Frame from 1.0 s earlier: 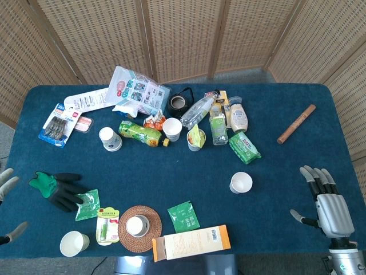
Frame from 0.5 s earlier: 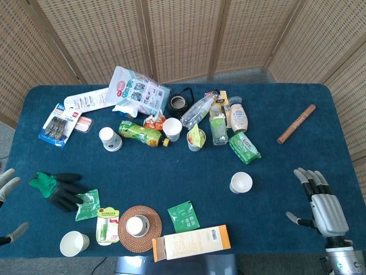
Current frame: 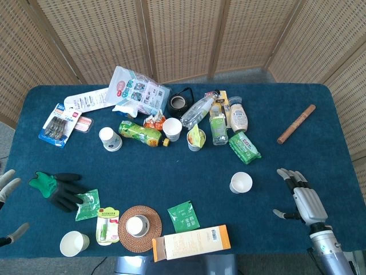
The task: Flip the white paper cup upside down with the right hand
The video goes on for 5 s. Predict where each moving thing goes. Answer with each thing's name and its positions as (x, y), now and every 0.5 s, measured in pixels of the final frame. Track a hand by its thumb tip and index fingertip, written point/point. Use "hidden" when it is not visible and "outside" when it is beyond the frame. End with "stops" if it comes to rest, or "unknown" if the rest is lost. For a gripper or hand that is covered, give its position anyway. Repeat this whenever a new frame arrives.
right hand: (273, 210)/(277, 170) (259, 202)/(262, 165) (250, 199)/(252, 166) (245, 197)/(245, 170) (241, 195)/(243, 172) (241, 194)/(242, 174) (244, 192)/(245, 173) (247, 191)/(246, 172) (244, 192)/(242, 169) (239, 194)/(235, 163) (246, 196)/(241, 169)

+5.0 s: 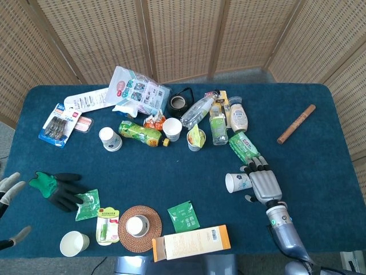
white paper cup: (238, 182) (238, 182) (239, 183) (242, 177) (238, 177) (233, 177) (230, 174) (230, 171) (227, 174) stops
right hand: (246, 196)/(241, 168) (250, 192)/(246, 170) (248, 190)/(246, 173) (252, 183)/(249, 167) (248, 182)/(243, 165) (243, 181)/(235, 165) (239, 178)/(231, 164) (240, 175)/(228, 163) (238, 177)/(222, 166) (241, 177)/(214, 161) (243, 182)/(228, 156)

